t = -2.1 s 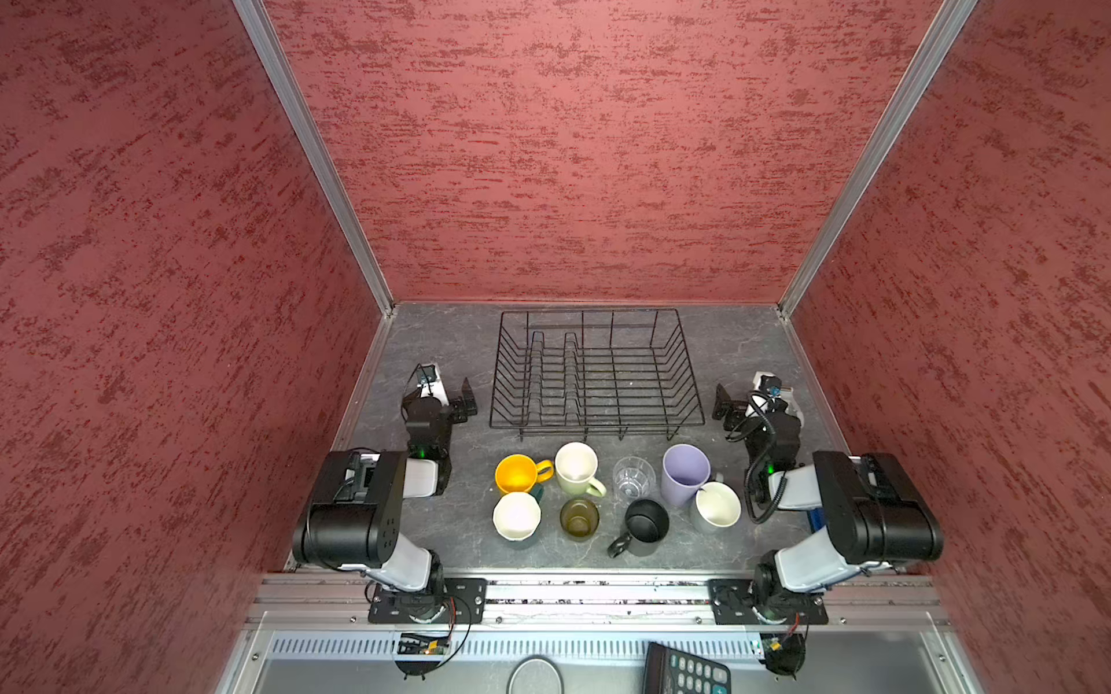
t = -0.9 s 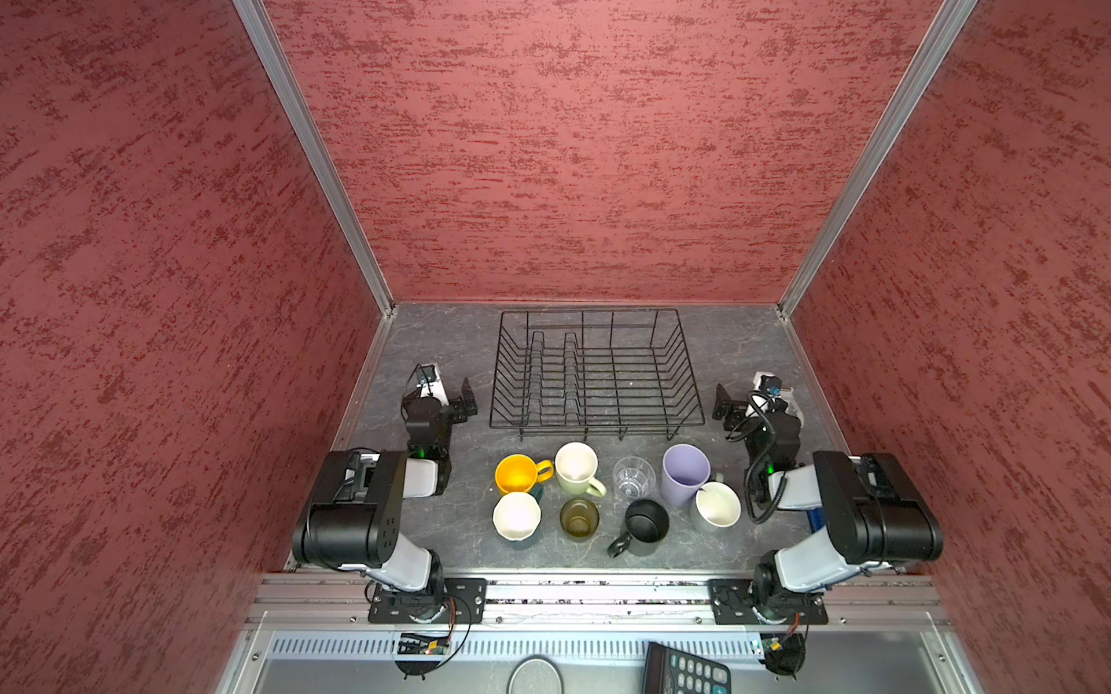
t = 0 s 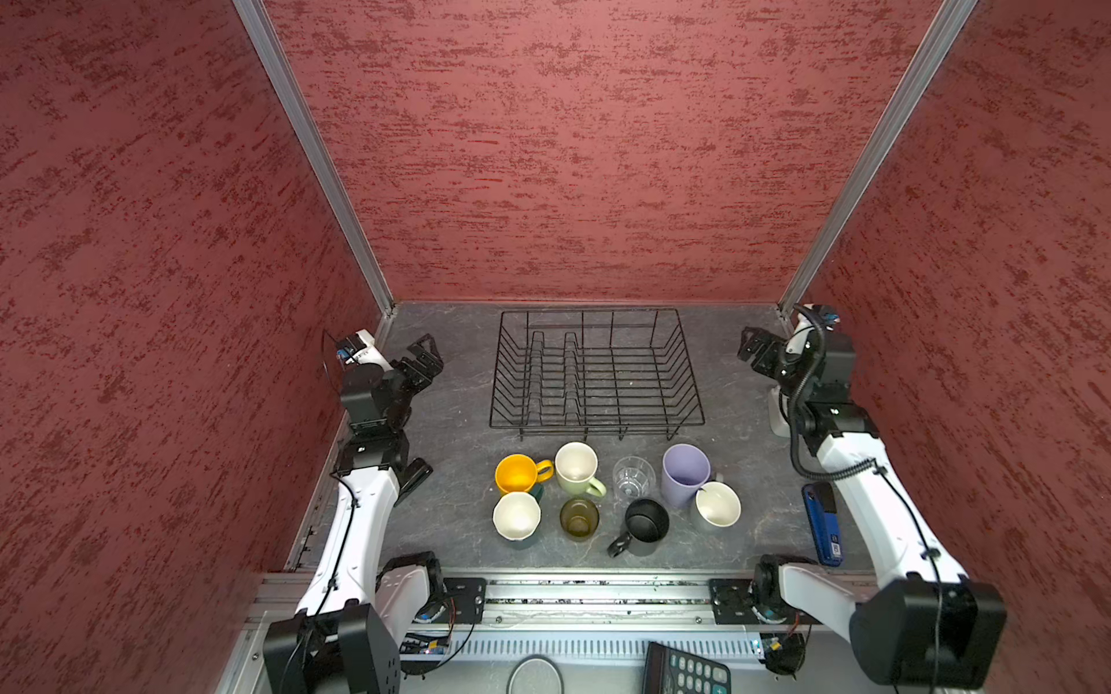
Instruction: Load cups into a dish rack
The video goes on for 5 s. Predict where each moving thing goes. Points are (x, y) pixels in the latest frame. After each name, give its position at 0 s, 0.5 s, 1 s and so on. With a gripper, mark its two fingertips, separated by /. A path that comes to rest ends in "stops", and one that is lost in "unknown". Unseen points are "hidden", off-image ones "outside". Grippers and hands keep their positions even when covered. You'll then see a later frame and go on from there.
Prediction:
purple plastic cup: (684, 474) (684, 474) (684, 474) (684, 474) (683, 474) (680, 472) (680, 463) (688, 450) (667, 419) (645, 385) (627, 357)
robot's left gripper: (397, 361)/(429, 337) (424, 329)/(453, 310) (424, 339)/(458, 325) (419, 338)/(455, 326) (418, 340)/(453, 327) (417, 339)/(452, 326) (416, 340)/(452, 327) (413, 339)/(450, 326) (403, 347)/(441, 332) (455, 335)/(495, 345) (543, 355)/(571, 396)
robot's right gripper: (747, 330)/(786, 348) (741, 398)/(771, 410) (735, 426)/(756, 434) (704, 447)/(723, 450) (693, 460)/(708, 461) (692, 462)/(697, 463) (700, 458)/(702, 458) (717, 446)/(720, 446) (706, 422)/(709, 422) (650, 369)/(652, 369) (650, 359)/(650, 359)

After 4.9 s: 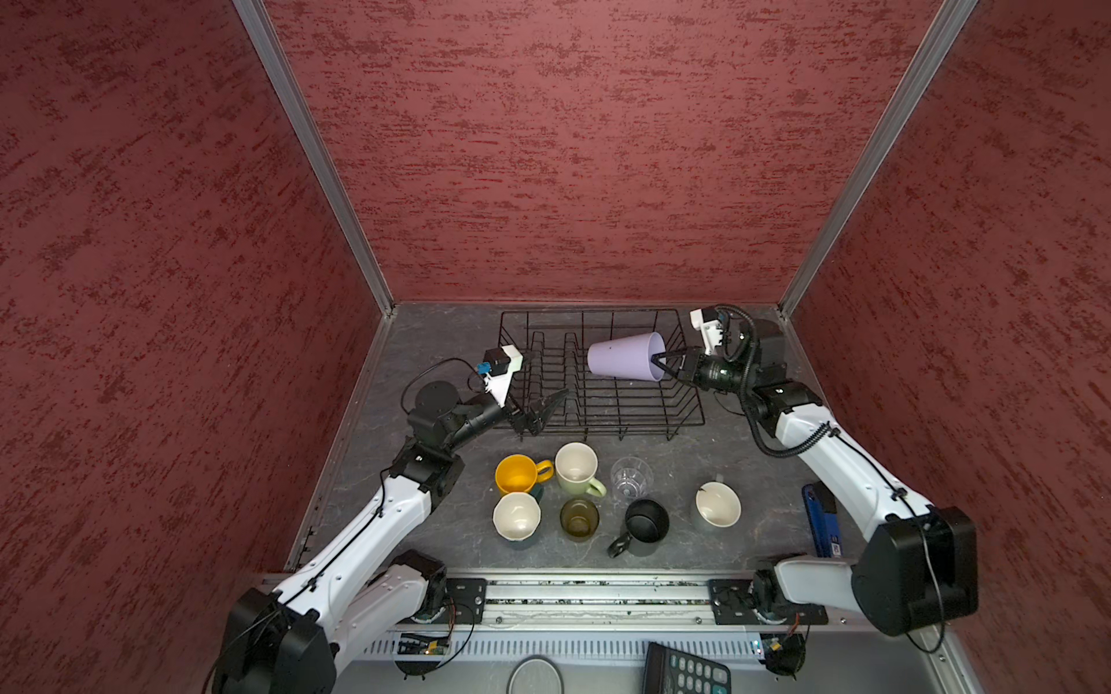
purple plastic cup: (628, 357) (620, 357) (616, 366) (603, 369) (593, 371) (589, 370) (587, 369) (585, 367) (569, 350) (531, 302) (526, 311)
robot's left gripper: (536, 355)/(567, 391) (550, 350)/(573, 395) (560, 346)/(578, 392) (571, 343)/(584, 392) (581, 348)/(590, 397) (584, 350)/(591, 396) (583, 350)/(590, 392) (581, 350)/(588, 389) (562, 336)/(575, 374) (514, 302)/(542, 316) (501, 308)/(533, 309)
robot's right gripper: (652, 358)/(653, 359) (646, 355)/(646, 355) (639, 362)/(639, 362) (624, 368)/(624, 368) (612, 370)/(612, 370) (607, 370)/(607, 370) (604, 366)/(604, 366) (602, 364)/(602, 365) (616, 341)/(628, 343) (667, 324)/(707, 325) (666, 334)/(708, 333)

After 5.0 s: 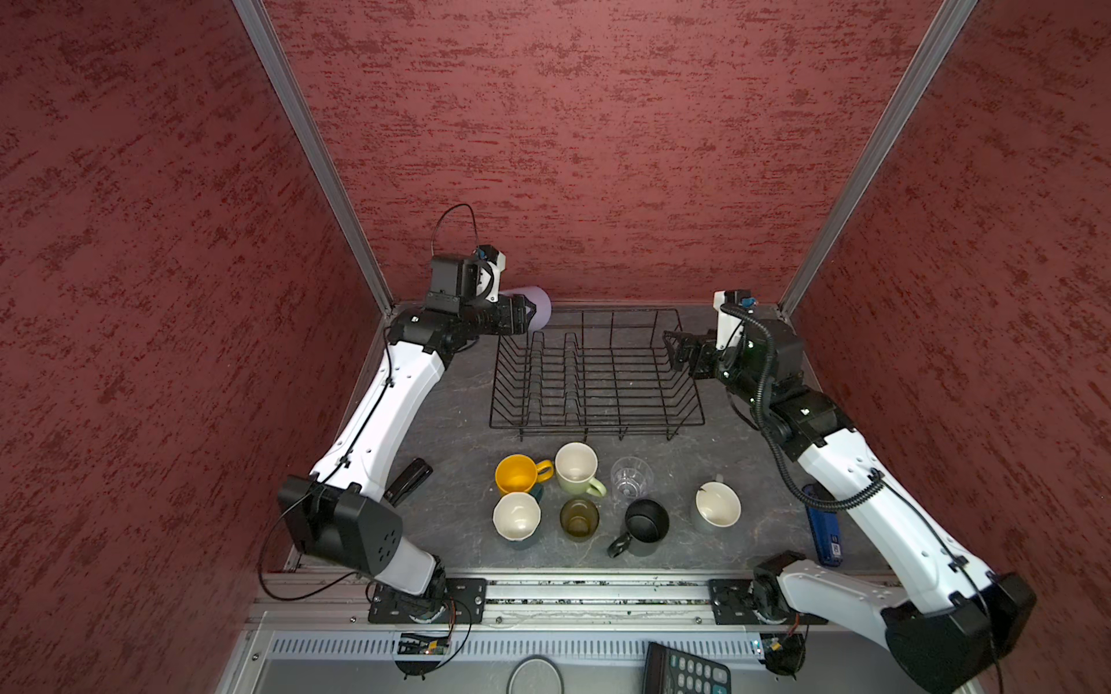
purple plastic cup: (526, 311) (528, 326) (530, 333) (532, 336) (535, 343) stops
robot's left gripper: (501, 308)/(533, 309) (505, 320)/(536, 321) (511, 325)/(542, 327) (514, 330)/(544, 333) (518, 336)/(547, 339) (519, 343)/(547, 346) (517, 344)/(548, 348) (512, 345)/(550, 348) (490, 291)/(536, 293) (482, 295)/(520, 295) (490, 297)/(526, 298)
robot's right gripper: (666, 334)/(708, 333) (663, 347)/(704, 346) (659, 357)/(699, 355) (655, 358)/(692, 357) (651, 359)/(687, 358) (650, 359)/(686, 359) (650, 360)/(686, 359) (649, 361)/(685, 360) (652, 366)/(685, 365) (691, 409)/(721, 414) (695, 460)/(722, 464)

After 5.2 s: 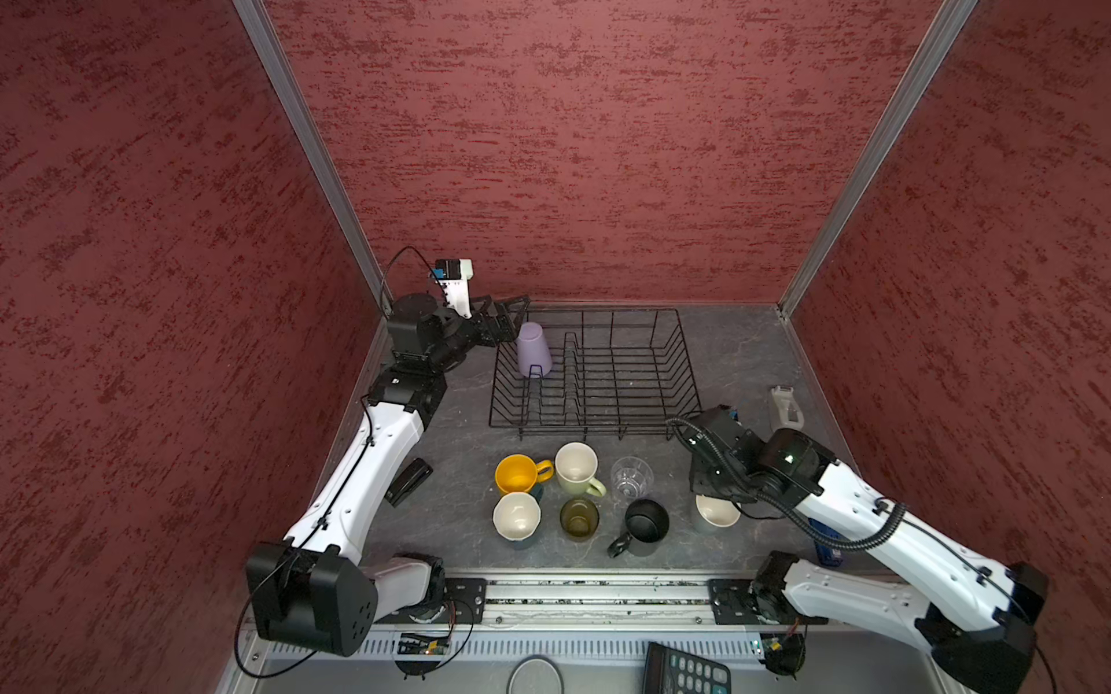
grey mug with white interior: (717, 503) (717, 503) (717, 503) (717, 503) (717, 501) hidden hidden (635, 350) (609, 357) (604, 363) (601, 364)
robot's left gripper: (491, 298)/(527, 299) (483, 294)/(517, 295) (484, 294)/(516, 294) (484, 294)/(516, 294) (482, 294)/(514, 293) (479, 293)/(511, 292) (509, 299)/(539, 317) (562, 341)/(580, 382) (573, 344)/(589, 388) stops
robot's right gripper: (691, 477)/(715, 482) (687, 495)/(708, 500) (685, 502)/(703, 507) (688, 499)/(698, 502) (692, 500)/(696, 501) (698, 466)/(702, 467) (674, 388)/(677, 388) (629, 348)/(632, 349) (612, 355)/(613, 355) stops

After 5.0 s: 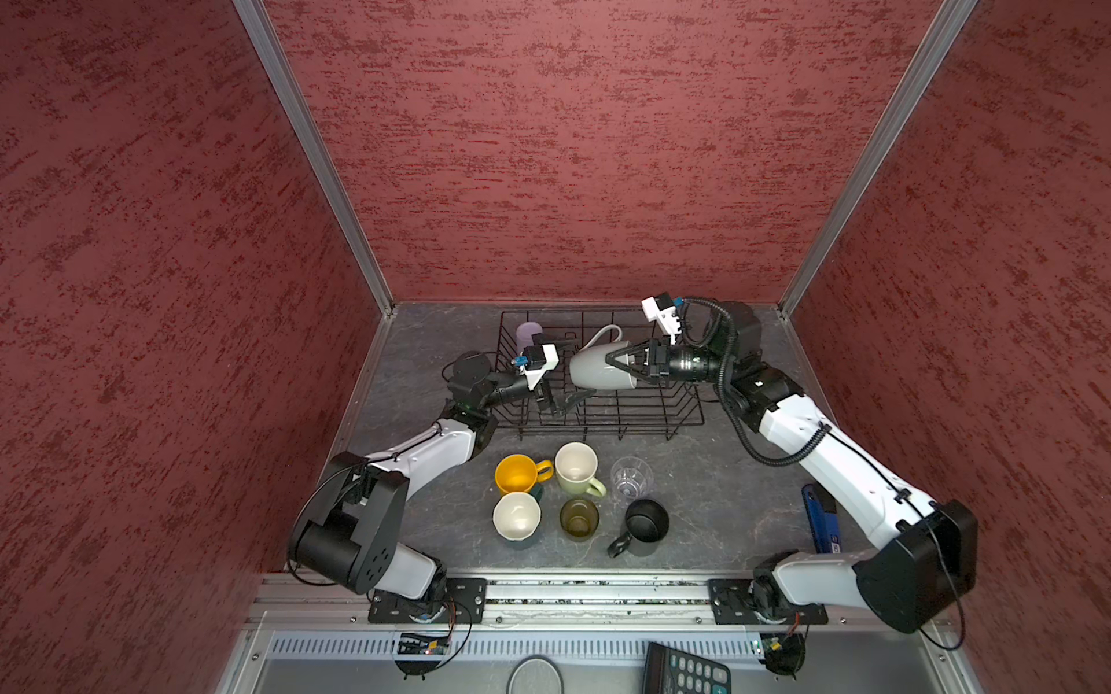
robot's left gripper: (580, 342)/(595, 390) (585, 341)/(599, 391) (589, 341)/(602, 390) (591, 340)/(603, 390) (592, 340)/(604, 391) (596, 345)/(603, 398) (596, 349)/(599, 402) (598, 353)/(600, 398) (598, 352)/(601, 396) (592, 340)/(601, 390) (566, 304)/(588, 346)

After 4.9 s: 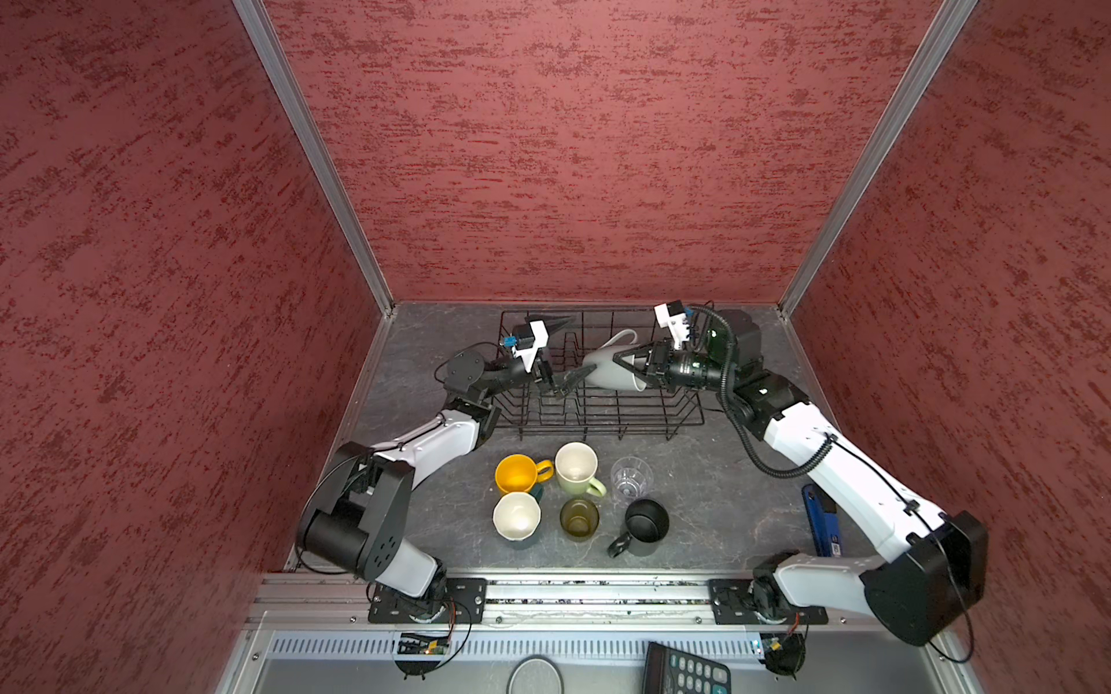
grey mug with white interior: (613, 366) (635, 338) (611, 335) (602, 341) (599, 353) (595, 354) (591, 357) stops
robot's left gripper: (575, 319)/(594, 365) (557, 300)/(576, 336) (565, 330)/(575, 363) (575, 336)/(582, 377) (580, 336)/(585, 383) (587, 339)/(590, 384) (593, 342)/(594, 387) stops
robot's right gripper: (613, 358)/(614, 359) (634, 347)/(635, 346) (619, 348)/(619, 345) (613, 353)/(613, 351) (611, 366)/(610, 364) (608, 365)/(607, 363) (603, 367)/(602, 366) stops

